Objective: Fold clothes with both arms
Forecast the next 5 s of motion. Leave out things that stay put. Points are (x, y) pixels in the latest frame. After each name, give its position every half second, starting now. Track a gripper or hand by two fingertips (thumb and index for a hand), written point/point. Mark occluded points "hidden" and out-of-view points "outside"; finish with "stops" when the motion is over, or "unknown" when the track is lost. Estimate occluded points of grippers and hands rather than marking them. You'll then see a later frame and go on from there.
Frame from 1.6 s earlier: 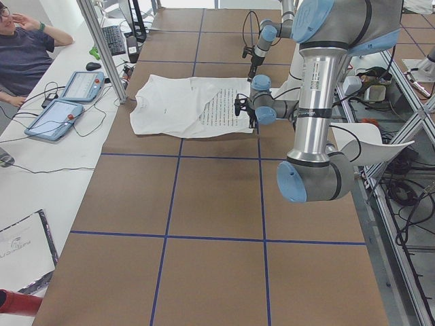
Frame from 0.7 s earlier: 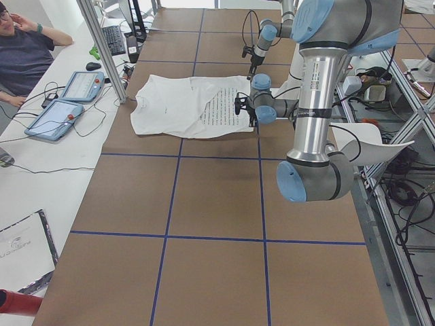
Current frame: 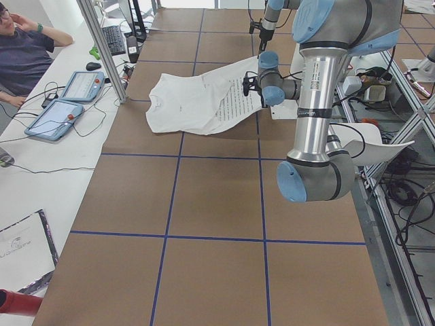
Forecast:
hand on the left: (24, 98)/(26, 101) (24, 98)/(26, 101) (24, 98)/(26, 101) (24, 98)/(26, 101) (24, 98)/(26, 101) (24, 98)/(26, 101) (24, 98)/(26, 101) (24, 98)/(26, 101) (25, 96)/(28, 99) (35, 78)/(39, 82) (47, 63)/(52, 69)
hand on the right: (16, 27)/(10, 18) (17, 26)/(10, 19) (17, 26)/(11, 19) (17, 26)/(11, 19) (17, 26)/(11, 19) (18, 26)/(12, 20) (18, 25)/(11, 19) (18, 24)/(11, 19) (20, 24)/(13, 20) (30, 30)/(29, 32) (41, 37)/(45, 44)
robot's left gripper: (264, 105)/(264, 105) (267, 89)/(267, 89) (235, 92)/(235, 92) (213, 93)/(213, 93) (197, 100)/(197, 100) (184, 114)/(184, 114) (179, 120)/(179, 120) (178, 121)/(179, 120) (190, 126)/(195, 116) (213, 131)/(217, 119) (221, 135)/(224, 124)
robot's right gripper: (260, 58)/(260, 58) (261, 51)/(261, 51) (241, 47)/(241, 47) (221, 40)/(222, 39) (206, 48)/(206, 48) (194, 58)/(195, 58) (193, 62)/(193, 61) (191, 65)/(192, 63) (192, 63)/(195, 56) stops

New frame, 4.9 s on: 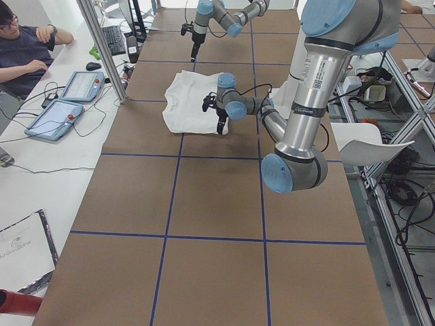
white T-shirt: (196, 103) (196, 103) (196, 104) (195, 111) (185, 116) (176, 121) (174, 123) (173, 124) (173, 125) (173, 125) (176, 121)
hand on the left: (42, 63)/(48, 69) (64, 64)/(70, 69) (84, 64)/(91, 68) (80, 63)/(86, 67) (81, 62)/(88, 67) (83, 61)/(89, 67) (82, 62)/(89, 66) (82, 62)/(88, 65) (80, 60)/(86, 63) (76, 55)/(83, 58) (74, 51)/(81, 55)
hand on the right: (38, 35)/(42, 41) (52, 46)/(55, 52) (64, 56)/(66, 61) (63, 54)/(65, 59) (62, 54)/(65, 59) (62, 54)/(65, 58) (62, 53)/(64, 58) (61, 53)/(64, 57) (63, 52)/(66, 57) (68, 52)/(72, 58) (70, 51)/(75, 58)
robot's left gripper: (220, 134)/(224, 123) (221, 135)/(224, 126) (222, 130)/(223, 128) (209, 140)/(209, 140) (162, 149)/(162, 149) (140, 139)/(141, 138) (146, 140)/(153, 132) (148, 141)/(158, 130) stops
robot's right gripper: (193, 62)/(196, 54) (194, 62)/(197, 55) (194, 62)/(197, 55) (194, 63)/(197, 55) (195, 63)/(198, 56) (196, 65)/(199, 57) (181, 80)/(186, 73) (174, 93)/(180, 87) (178, 98)/(182, 92) (179, 100)/(183, 94) (181, 98)/(182, 97)

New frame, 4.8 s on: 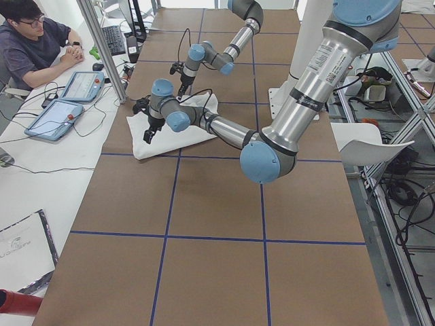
white T-shirt: (173, 125) (179, 117) (186, 110) (193, 103) stops
hand on the right: (70, 52)/(75, 58) (70, 51)/(75, 58) (70, 51)/(75, 57) (69, 51)/(75, 57) (69, 51)/(75, 57) (70, 51)/(76, 57) (81, 57)/(86, 62) (91, 62)/(97, 67) (94, 62)/(99, 66) (83, 53)/(88, 56) (77, 49)/(82, 52)
robot's left gripper: (149, 143)/(159, 131) (149, 143)/(159, 131) (150, 142)/(160, 131) (150, 142)/(160, 130) (153, 140)/(163, 128) (160, 135)/(169, 123) (200, 126)/(206, 112) (231, 121)/(234, 108) (237, 118)/(239, 106) stops
robot's right gripper: (180, 100)/(183, 95) (181, 98)/(182, 97) (191, 88)/(191, 87) (202, 77)/(203, 77) (206, 75)/(207, 75) (208, 75)/(210, 72) (204, 68)/(206, 61) stops

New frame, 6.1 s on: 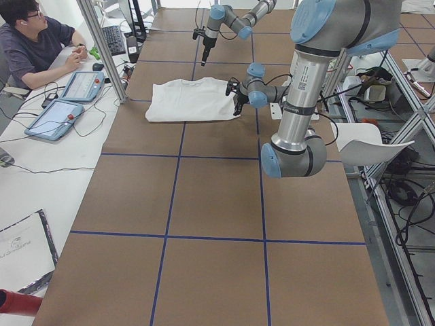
hand on the left: (77, 54)/(83, 56) (77, 55)/(83, 57) (77, 55)/(82, 57) (77, 56)/(82, 58) (77, 56)/(82, 58) (74, 55)/(79, 58) (68, 54)/(71, 58) (61, 53)/(63, 58) (64, 53)/(67, 58) (73, 54)/(78, 56) (79, 55)/(85, 55)
hand on the right: (75, 53)/(81, 59) (75, 53)/(81, 59) (75, 52)/(81, 58) (73, 52)/(77, 58) (73, 52)/(77, 58) (72, 51)/(76, 57) (69, 49)/(73, 57) (66, 46)/(70, 56) (68, 47)/(73, 55) (73, 48)/(78, 55) (77, 49)/(81, 54)

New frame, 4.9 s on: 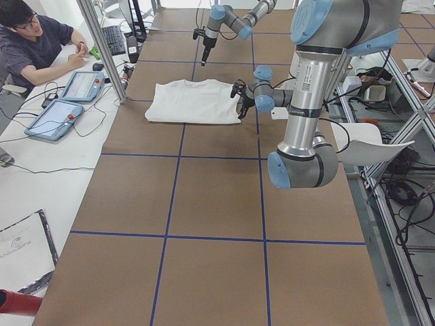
robot's left gripper: (239, 118)/(241, 113) (240, 122)/(244, 110) (233, 126)/(235, 113) (232, 125)/(233, 113) (233, 125)/(234, 113) (234, 123)/(235, 115) (235, 118)/(235, 118) (235, 118)/(235, 118) (237, 115)/(237, 115) stops
robot's right gripper: (203, 66)/(206, 59) (204, 66)/(207, 60) (205, 66)/(208, 60) (205, 66)/(208, 60) (205, 66)/(208, 60) (205, 66)/(208, 60) (207, 66)/(210, 60) (221, 71)/(229, 66) (230, 80)/(241, 76) (231, 85)/(241, 81) (232, 88)/(242, 84)

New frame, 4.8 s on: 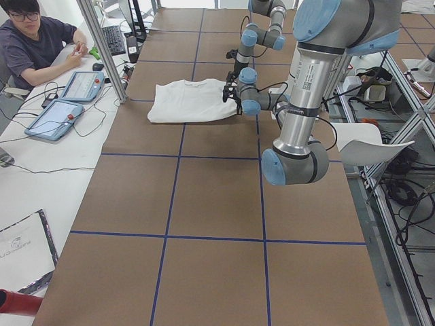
white T-shirt: (195, 102) (195, 102) (195, 102) (198, 101) (206, 99) (215, 97) (218, 97) (217, 98) (215, 100) (211, 100) (208, 100)
robot's left gripper: (238, 113)/(238, 112) (238, 113)/(238, 113) (238, 114)/(238, 113) (238, 114)/(238, 114) (239, 111)/(239, 110) (253, 91)/(253, 91) (247, 84)/(247, 84) (225, 92)/(225, 92) (212, 98)/(212, 97) (201, 100)/(201, 100) (193, 105)/(193, 105)
robot's right gripper: (231, 87)/(241, 83) (233, 89)/(243, 85) (233, 89)/(240, 86) (234, 87)/(234, 87) (239, 81)/(239, 81) (252, 62)/(253, 62) (245, 56)/(245, 56) (229, 63)/(229, 63) (215, 69)/(216, 69) (207, 73)/(208, 72) (204, 74)/(204, 74)

